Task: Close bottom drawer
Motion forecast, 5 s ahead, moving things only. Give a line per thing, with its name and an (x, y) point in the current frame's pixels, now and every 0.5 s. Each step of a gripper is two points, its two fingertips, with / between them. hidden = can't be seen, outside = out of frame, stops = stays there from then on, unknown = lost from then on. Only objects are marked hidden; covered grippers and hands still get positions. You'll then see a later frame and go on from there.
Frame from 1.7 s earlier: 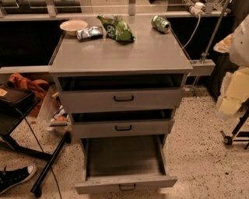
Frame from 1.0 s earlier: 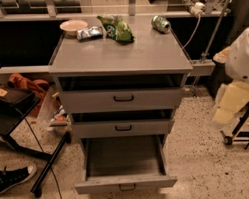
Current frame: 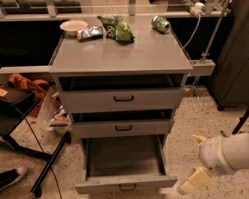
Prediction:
robot gripper with yellow fingers: (193, 136)/(179, 192) (192, 139)/(178, 192) (192, 141)/(176, 193) (191, 155)/(174, 197) (187, 161)/(170, 197) (183, 165)/(167, 197) (179, 167)/(167, 197) (171, 178)/(166, 197) (164, 186)/(163, 197) (158, 189)/(160, 195) (154, 182)/(155, 190)

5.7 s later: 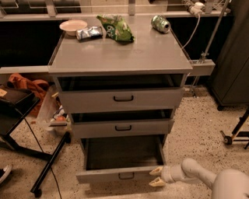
gray drawer with black handle: (125, 159) (125, 155) (124, 151) (124, 148) stops
robot gripper with yellow fingers: (149, 173)/(149, 184) (151, 165)/(149, 183) (152, 157)/(150, 181) (153, 152)/(151, 180) (153, 152)/(149, 175) (154, 151)/(151, 174) (154, 150)/(152, 175) (151, 151)/(148, 174) (150, 150)/(146, 171) (151, 149)/(147, 162) (151, 148)/(149, 153)

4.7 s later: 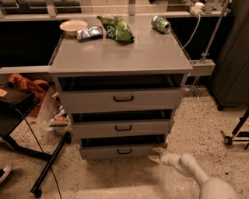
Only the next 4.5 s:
robot gripper with yellow fingers: (152, 148)/(148, 157) (151, 148)/(150, 151) (151, 147)/(151, 149) (151, 146)/(151, 148) (152, 146)/(151, 147) (152, 145)/(151, 147) (152, 145)/(151, 147) (154, 145)/(154, 147) (161, 145)/(160, 147) (168, 148)/(167, 150)

